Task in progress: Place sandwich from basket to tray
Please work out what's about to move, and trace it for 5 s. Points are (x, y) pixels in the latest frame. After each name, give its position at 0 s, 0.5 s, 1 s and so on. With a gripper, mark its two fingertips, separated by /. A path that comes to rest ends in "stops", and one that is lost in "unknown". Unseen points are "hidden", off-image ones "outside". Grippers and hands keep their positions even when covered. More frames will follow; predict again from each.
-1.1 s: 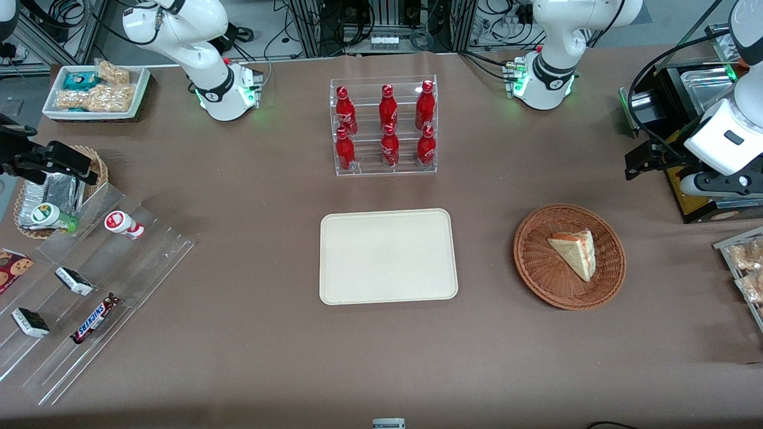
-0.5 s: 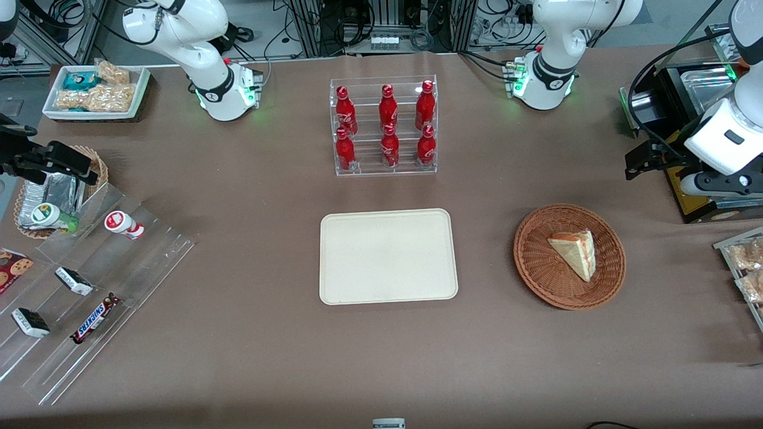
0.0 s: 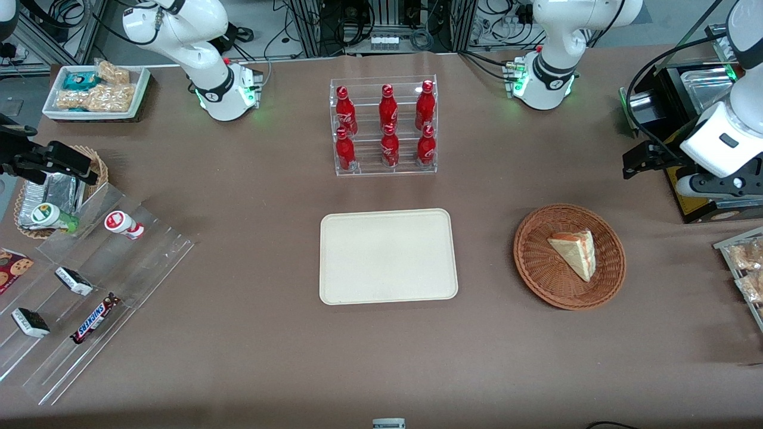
triangular sandwich: (575, 253) (575, 253) (575, 253) (575, 253) (575, 253) (570, 253) (524, 252) (454, 251) (399, 250) stops
gripper: (626, 175)/(674, 176) (598, 200)/(640, 201) (580, 225)/(615, 221) (579, 243)/(604, 225) (574, 254)/(591, 234) (577, 247)/(582, 241) (535, 245)/(542, 241) (445, 243)/(450, 242) (395, 235)/(400, 234) (392, 236)/(398, 235) (376, 244)/(402, 238)

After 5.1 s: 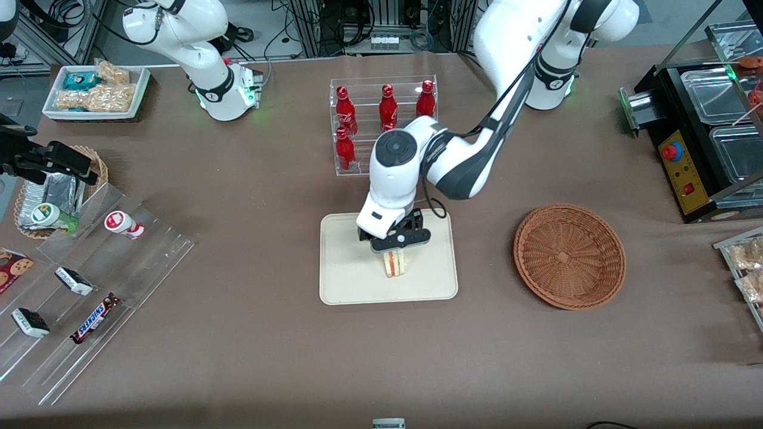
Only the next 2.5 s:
gripper: (374, 243)/(406, 235) (423, 249)/(458, 235) (502, 249)/(538, 237) (566, 223)/(606, 216) (613, 191)/(657, 190) (626, 190)/(673, 190)

